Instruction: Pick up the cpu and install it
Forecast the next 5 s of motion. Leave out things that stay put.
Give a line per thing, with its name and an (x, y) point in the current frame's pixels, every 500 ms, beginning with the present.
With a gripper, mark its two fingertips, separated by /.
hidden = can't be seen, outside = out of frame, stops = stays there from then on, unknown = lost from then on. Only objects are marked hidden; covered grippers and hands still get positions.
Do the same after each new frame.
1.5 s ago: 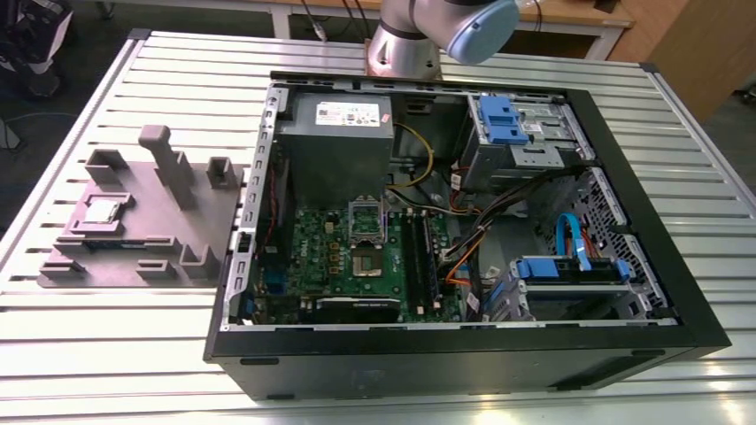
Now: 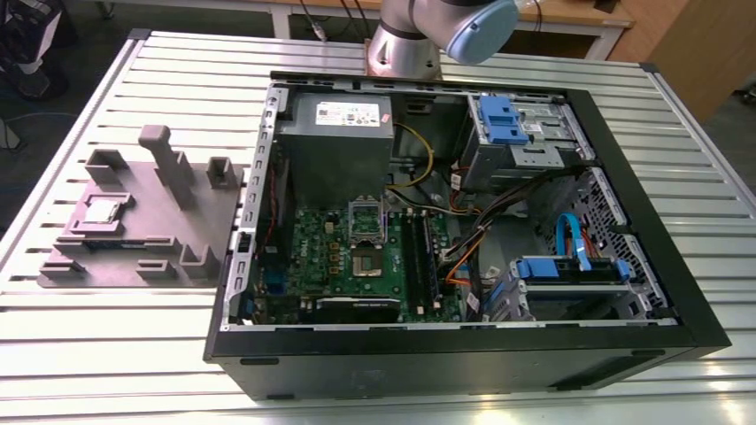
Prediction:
gripper: (41, 97)/(40, 97) (41, 97)/(40, 97) (49, 98)/(32, 97) (57, 98)/(22, 95) (66, 97)/(10, 92) (70, 95)/(2, 89) stops

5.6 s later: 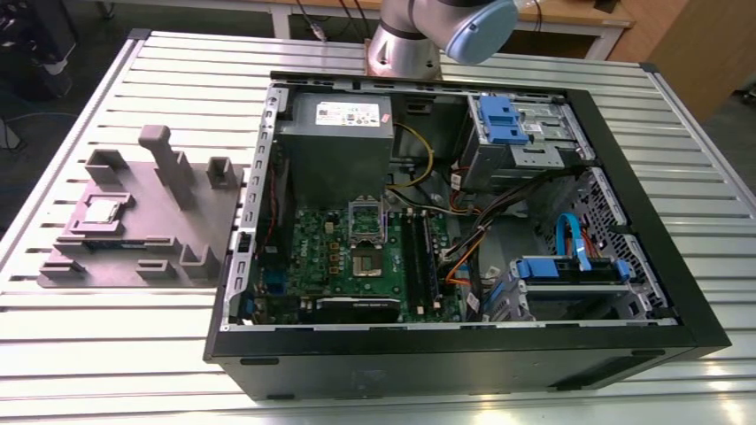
gripper: (63, 98)/outside (64, 102)/outside (64, 105)/outside (65, 107)/outside (68, 111)/(1, 107) (68, 112)/(1, 108) (69, 113)/(2, 109) (70, 114)/(3, 110) (71, 117)/(5, 113) (73, 119)/(7, 115) (75, 121)/(9, 117)

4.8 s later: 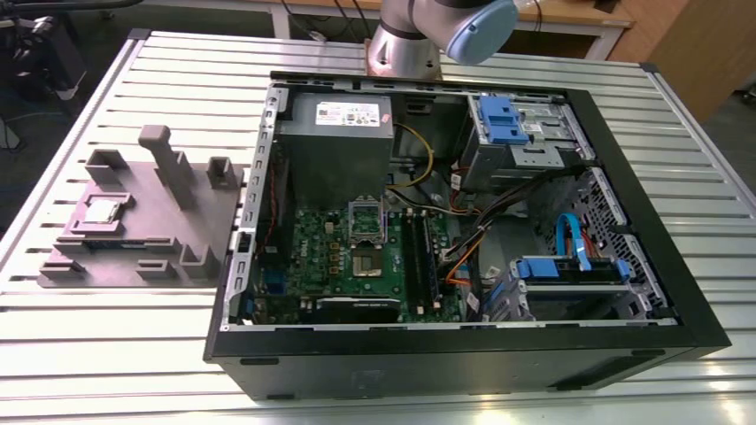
gripper: (74, 121)/(8, 116) (75, 123)/(10, 118) (77, 124)/(12, 120) (78, 126)/(13, 122) (78, 126)/(14, 122) (78, 126)/(14, 122) (78, 127)/(13, 123) (75, 129)/(10, 125) (76, 132)/(12, 128) (78, 135)/(15, 132) (80, 139)/(17, 135)

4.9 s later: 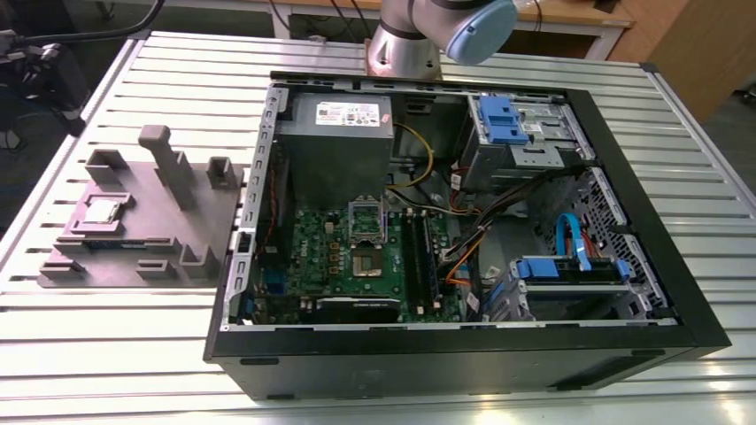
gripper: (79, 138)/(17, 134) (80, 141)/(18, 137) (81, 143)/(19, 139) (82, 145)/(20, 141) (83, 146)/(22, 143) (84, 148)/(23, 144) (84, 149)/(23, 145) (83, 149)/(23, 145) (84, 149)/(23, 146) (87, 154)/(26, 152) (90, 161)/(29, 160)

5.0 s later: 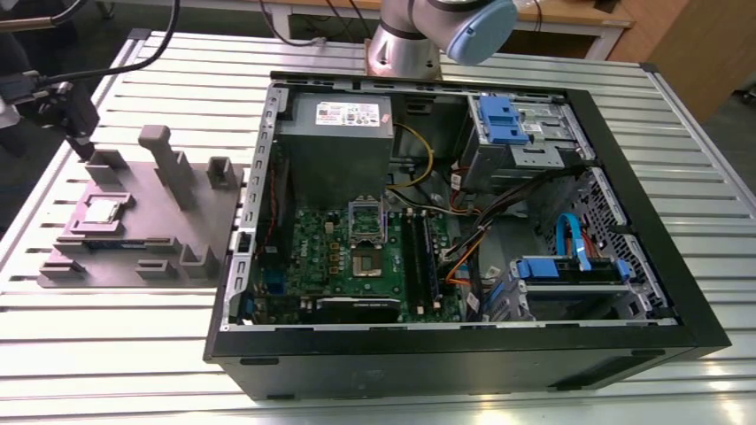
gripper: (90, 161)/(29, 160) (96, 167)/(37, 165) (101, 172)/(42, 171) (101, 174)/(43, 173) (102, 175)/(43, 173) (103, 179)/(46, 178) (107, 184)/(50, 183) (110, 189)/(54, 188) (113, 194)/(58, 192) (116, 199)/(62, 197) (117, 200)/(64, 198)

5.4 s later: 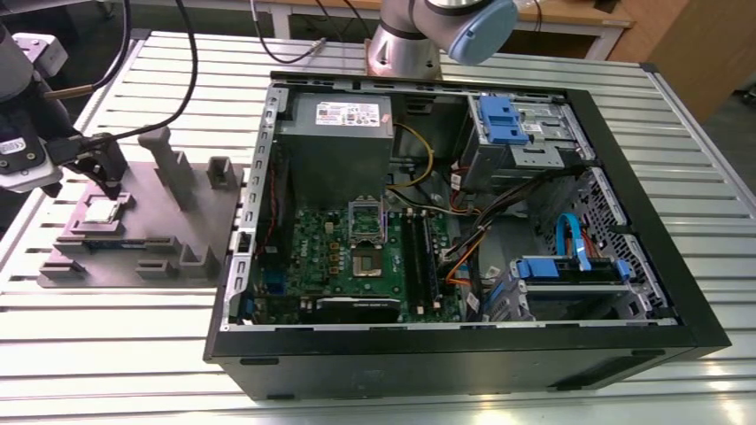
gripper: (118, 200)/(64, 198) (118, 200)/(64, 199) (118, 201)/(65, 199) (120, 203)/(67, 202) (123, 206)/(70, 205) (124, 209)/(72, 208) (125, 210)/(73, 209) (126, 211)/(74, 210) (127, 213)/(76, 212) stops

